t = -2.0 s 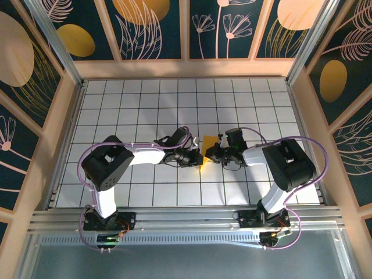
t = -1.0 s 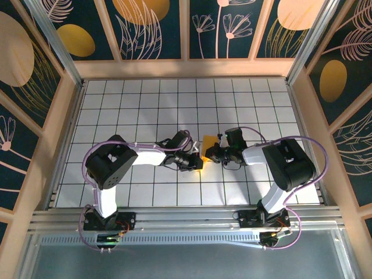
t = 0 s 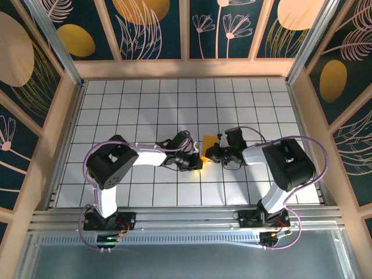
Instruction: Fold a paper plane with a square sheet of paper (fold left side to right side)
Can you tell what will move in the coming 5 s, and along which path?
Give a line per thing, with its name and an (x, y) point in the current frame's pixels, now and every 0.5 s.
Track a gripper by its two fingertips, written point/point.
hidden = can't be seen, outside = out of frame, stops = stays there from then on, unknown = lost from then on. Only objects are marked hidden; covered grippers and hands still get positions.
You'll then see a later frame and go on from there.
robot's left gripper: (202, 168)/(202, 168) (201, 168)/(201, 168) (201, 166)/(201, 166) (200, 166)/(200, 166) (199, 166)/(199, 166) (199, 166)/(199, 166) (199, 166)/(199, 166) (200, 165)/(200, 165) (200, 165)/(200, 165) (201, 163)/(201, 163) (207, 162)/(207, 162)
robot's right gripper: (205, 156)/(205, 156) (205, 156)/(205, 156) (205, 156)/(205, 156) (205, 156)/(205, 156) (206, 156)/(206, 156) (207, 154)/(207, 154) (204, 159)/(204, 159) (209, 155)/(209, 155) (212, 145)/(212, 145) (209, 150)/(210, 150) (209, 149)/(209, 149)

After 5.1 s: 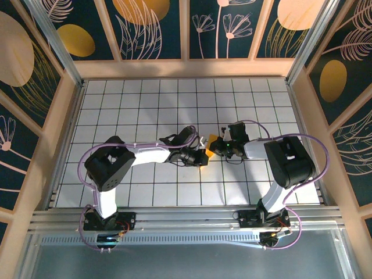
robot's left gripper: (207, 163)/(207, 163) (207, 165)/(207, 165) (206, 165)/(206, 165) (205, 165)/(205, 165) (204, 166)/(204, 166) (203, 167)/(203, 167) (195, 173)/(195, 173) (207, 158)/(207, 158) (209, 160)/(209, 160) (209, 161)/(209, 161) (205, 163)/(205, 163)

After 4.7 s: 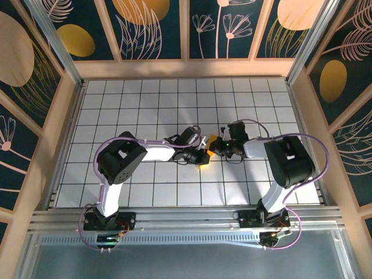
orange paper plane: (213, 148) (213, 148) (213, 147) (213, 147) (213, 147) (213, 147) (213, 147) (212, 146) (209, 142) (203, 139) (196, 137)
robot's left gripper: (208, 162)/(208, 162) (202, 165)/(202, 165) (194, 172)/(194, 172) (180, 144)/(181, 144) (171, 136)/(175, 136) (167, 140)/(171, 139) (167, 140)/(171, 139) (167, 140)/(172, 139) (164, 136)/(169, 134) (150, 131)/(158, 125) (153, 128)/(161, 122)
robot's right gripper: (210, 150)/(210, 150) (209, 151)/(209, 151) (209, 150)/(209, 150) (211, 131)/(218, 134) (201, 131)/(212, 137) (203, 138)/(213, 143) (207, 144)/(214, 148) (211, 147)/(213, 148) (215, 141)/(215, 141) (211, 125)/(212, 125) (203, 132)/(203, 132)

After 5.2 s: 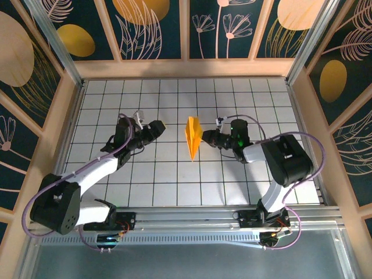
orange paper plane: (194, 135) (195, 140) (196, 144) (196, 145) (193, 145) (193, 143) (194, 142) (194, 143) (193, 144) (193, 145) (193, 134)
robot's left gripper: (157, 131)/(164, 125) (169, 141)/(174, 137) (181, 141)/(187, 137) (187, 140)/(193, 137) (186, 142)/(186, 142) (187, 139)/(187, 139) (187, 140)/(187, 140) (188, 140)/(188, 140) (188, 140)/(188, 140) (188, 140)/(188, 140) (178, 134)/(185, 130)
robot's right gripper: (199, 136)/(199, 136) (199, 146)/(199, 146) (199, 146)/(199, 146) (199, 146)/(199, 146) (199, 146)/(200, 146) (200, 139)/(206, 142) (192, 148)/(200, 150) (189, 149)/(196, 151) (189, 149)/(195, 150) (190, 153)/(193, 153) (191, 147)/(191, 147)

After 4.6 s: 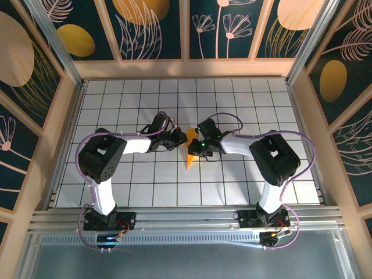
orange paper plane: (193, 145) (192, 132) (192, 119) stops
robot's left gripper: (187, 140)/(187, 140) (170, 125)/(176, 121) (135, 129)/(147, 123) (129, 135)/(142, 129) (130, 136)/(144, 131) (130, 136)/(144, 130) (126, 136)/(141, 129) (126, 136)/(140, 129) (126, 134)/(140, 128) (122, 130)/(141, 122) (104, 125)/(121, 113)
robot's right gripper: (189, 153)/(192, 153) (191, 141)/(191, 141) (191, 123)/(191, 123) (193, 119)/(193, 119) (193, 123)/(195, 123) (192, 123)/(196, 123) (190, 123)/(197, 123) (191, 123)/(198, 123) (190, 122)/(198, 122) (195, 119)/(207, 119) (235, 121)/(251, 125)

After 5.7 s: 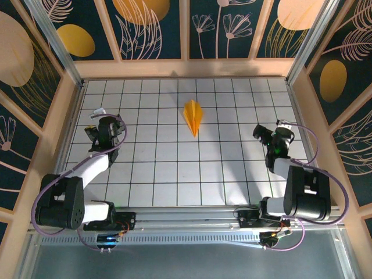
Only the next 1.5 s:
robot's left gripper: (92, 126)/(112, 117) (93, 128)/(113, 120) (96, 129)/(116, 123) (96, 129)/(116, 124)
robot's right gripper: (261, 127)/(278, 135) (252, 123)/(271, 126) (251, 126)/(270, 128) (249, 126)/(268, 128)

